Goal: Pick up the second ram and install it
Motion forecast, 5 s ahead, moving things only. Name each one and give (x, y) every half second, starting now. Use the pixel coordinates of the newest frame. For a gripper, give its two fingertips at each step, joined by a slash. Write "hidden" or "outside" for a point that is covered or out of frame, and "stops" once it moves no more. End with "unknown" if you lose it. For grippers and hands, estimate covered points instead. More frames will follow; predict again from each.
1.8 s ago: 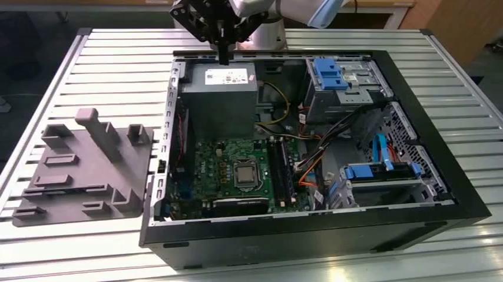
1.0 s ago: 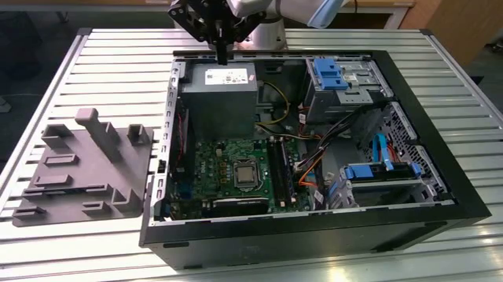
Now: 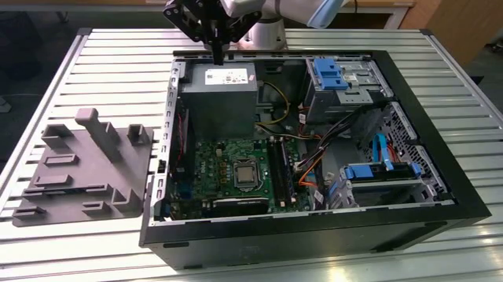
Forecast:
gripper: (220, 64)/(220, 64) (218, 64)/(218, 64) (217, 64)/(216, 64) (216, 65)/(215, 65) (215, 65)/(214, 65) (214, 65)/(213, 65) (213, 65)/(213, 65) (212, 65)/(212, 65) stops

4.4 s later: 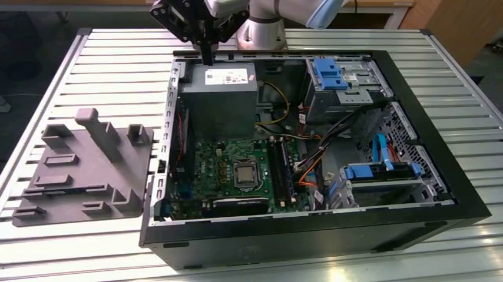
gripper: (210, 65)/(209, 65) (208, 65)/(208, 65) (207, 65)/(206, 65) (205, 65)/(205, 65) (203, 65)/(203, 65) (202, 65)/(201, 65) (200, 65)/(199, 65) (198, 65)/(197, 65) (196, 65)/(195, 65) (193, 65)/(193, 65) (191, 65)/(190, 65)

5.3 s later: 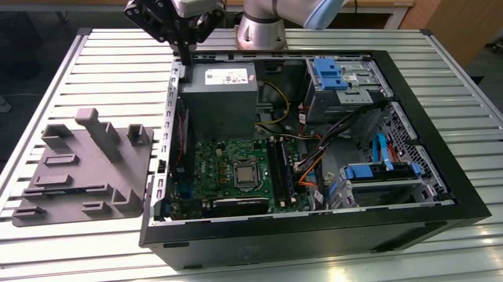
gripper: (190, 65)/(189, 65) (187, 65)/(187, 65) (185, 65)/(185, 65) (183, 65)/(183, 65) (181, 65)/(180, 65) (179, 65)/(178, 65) (177, 65)/(176, 65) (174, 66)/(174, 66) (172, 66)/(172, 66) (170, 66)/(170, 66) (168, 66)/(168, 66)

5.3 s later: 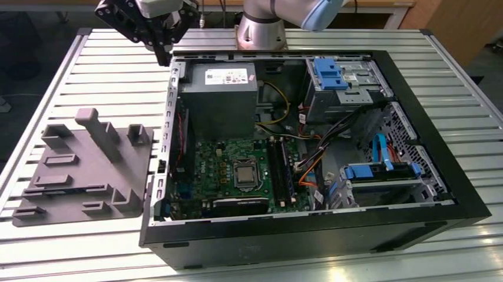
gripper: (167, 66)/(166, 66) (165, 66)/(165, 66) (163, 66)/(163, 66) (161, 66)/(161, 66) (159, 66)/(159, 66) (157, 66)/(157, 66) (156, 66)/(155, 66) (154, 66)/(153, 66) (152, 66)/(151, 66) (150, 66)/(149, 66) (148, 66)/(147, 66)

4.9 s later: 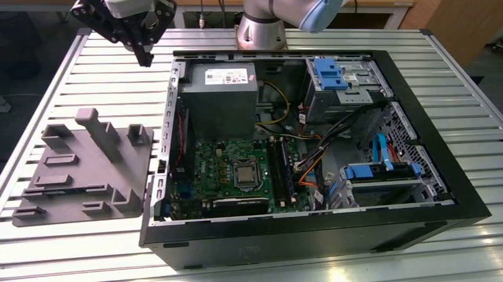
gripper: (148, 66)/(148, 66) (146, 66)/(146, 66) (144, 66)/(144, 66) (142, 66)/(142, 66) (140, 66)/(140, 66) (138, 66)/(138, 66) (136, 67)/(136, 67) (134, 67)/(134, 67) (132, 67)/(131, 67) (130, 67)/(129, 67) (128, 67)/(127, 67)

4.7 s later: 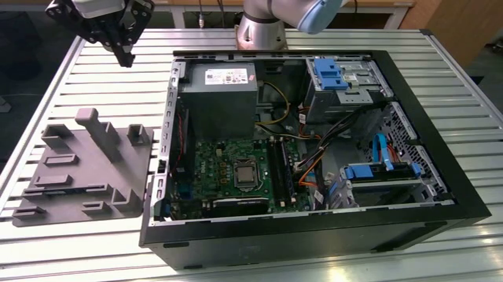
gripper: (129, 67)/(129, 67) (127, 67)/(126, 67) (125, 67)/(124, 67) (123, 67)/(122, 67) (121, 67)/(120, 67) (119, 67)/(118, 67) (117, 67)/(116, 67) (115, 67)/(114, 67) (112, 67)/(112, 67) (110, 67)/(110, 67) (108, 67)/(108, 67)

